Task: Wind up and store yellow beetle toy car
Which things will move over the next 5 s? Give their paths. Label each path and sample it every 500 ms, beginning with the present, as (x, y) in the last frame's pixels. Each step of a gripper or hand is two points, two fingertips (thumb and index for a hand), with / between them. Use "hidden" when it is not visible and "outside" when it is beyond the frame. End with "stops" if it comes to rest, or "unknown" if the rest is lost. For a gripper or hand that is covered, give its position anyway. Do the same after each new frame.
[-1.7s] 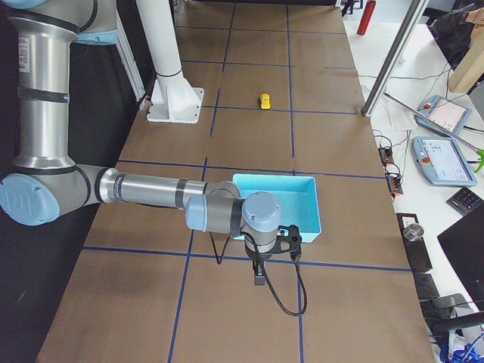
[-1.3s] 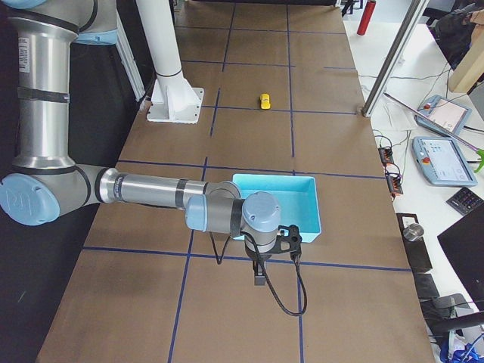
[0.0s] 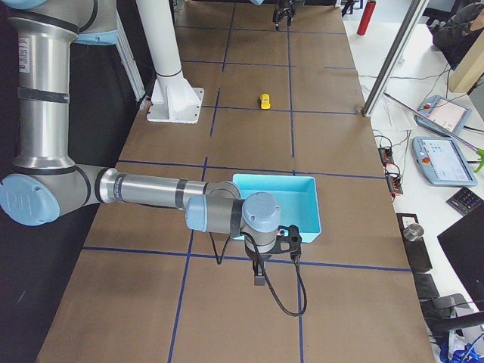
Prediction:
robot's left gripper: (290, 31)/(279, 35) (292, 48)/(278, 50) (278, 66)/(261, 66) (274, 89)/(258, 87) (276, 99)/(259, 98) (276, 103)/(260, 102) (277, 105)/(261, 104) (275, 107)/(260, 107) (274, 108)/(259, 108) stops

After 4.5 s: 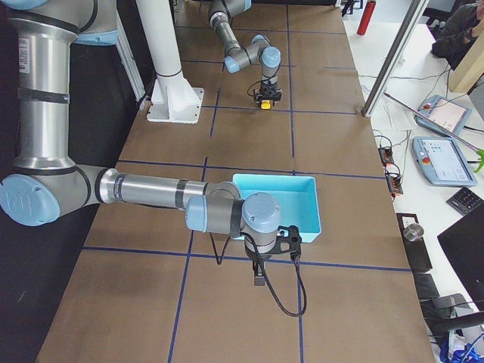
yellow beetle toy car: (265, 101) (266, 101) (264, 101) (262, 102) (261, 104) (259, 106) (259, 106) (259, 105) (259, 102) (258, 109) (258, 122)
robot's left gripper: (274, 108)/(260, 109) (273, 109)/(263, 110) (272, 109)/(263, 110) (265, 111)/(255, 111) (265, 113)/(255, 112) (265, 115)/(256, 114) (265, 115)/(256, 115) (265, 114)/(255, 113) (264, 111)/(255, 110) (265, 108)/(256, 107) (266, 105)/(253, 104)

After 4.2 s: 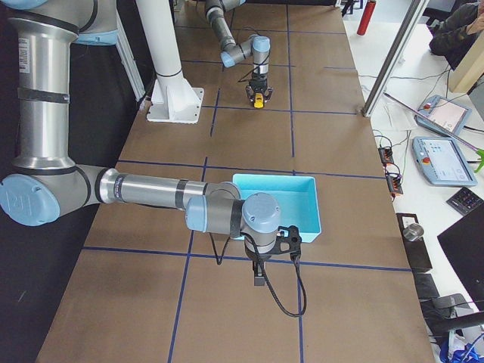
yellow beetle toy car: (259, 101) (258, 113) (258, 126) (258, 138) hidden hidden (257, 172) stops
human hand: outside outside outside (478, 17)/(482, 11) (477, 16)/(482, 13) (476, 14)/(482, 14) (472, 17)/(476, 24) (473, 19)/(476, 27) (476, 20)/(480, 26) (473, 24)/(475, 30) (468, 29)/(466, 36)
robot's left gripper: (264, 110)/(255, 109) (265, 107)/(256, 107) (266, 102)/(252, 101) (269, 89)/(254, 89) (278, 73)/(263, 74) (283, 42)/(268, 45) (280, 17)/(268, 21) (273, 3)/(266, 6) outside/(268, 3) stops
robot's right gripper: (258, 250)/(259, 278) (258, 250)/(259, 278) (258, 250)/(259, 278) (258, 250)/(259, 278) (259, 247)/(261, 275) (263, 214)/(267, 240) (265, 178)/(273, 199) (264, 159)/(276, 176) (263, 139)/(279, 153) (259, 136)/(279, 144) (250, 143)/(271, 148)

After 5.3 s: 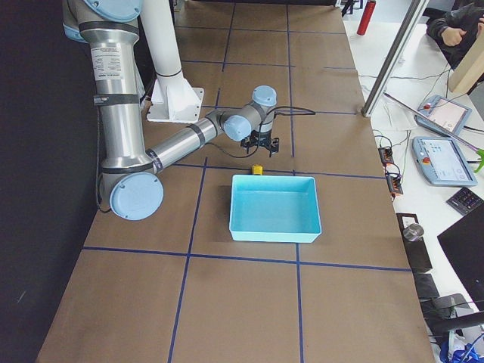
yellow beetle toy car: (257, 172) (257, 172) (257, 172) (257, 172) (257, 172) (257, 172) (258, 169) (262, 166) (266, 171) (270, 175) (274, 185)
human hand: (464, 33)/(460, 40) outside outside outside outside outside (451, 52)/(450, 59) stops
robot's right gripper: (249, 153)/(269, 156) (248, 161)/(268, 164) (248, 164)/(268, 166) (248, 167)/(268, 170) (247, 170)/(267, 173) (246, 171)/(264, 173) (252, 169)/(262, 170) (260, 149)/(269, 150) (269, 132)/(279, 133) (271, 158)/(282, 159) (269, 180)/(279, 181)

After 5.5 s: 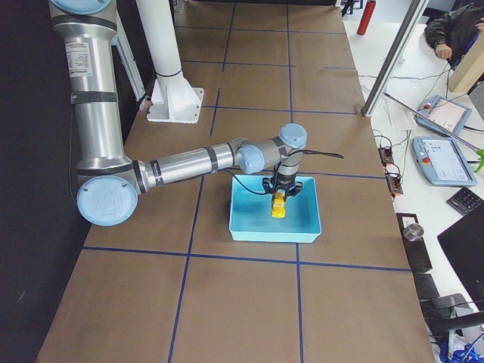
yellow beetle toy car: (278, 205) (274, 213) (271, 212) (270, 211) (270, 211) (269, 212) hidden hidden hidden hidden hidden
robot's right gripper: (273, 198)/(283, 199) (270, 208)/(279, 209) (266, 205)/(276, 206) (262, 201)/(281, 204) (268, 193)/(291, 198) (271, 198)/(293, 212) (270, 210)/(278, 236) (268, 228)/(265, 255) (268, 233)/(265, 260) stops

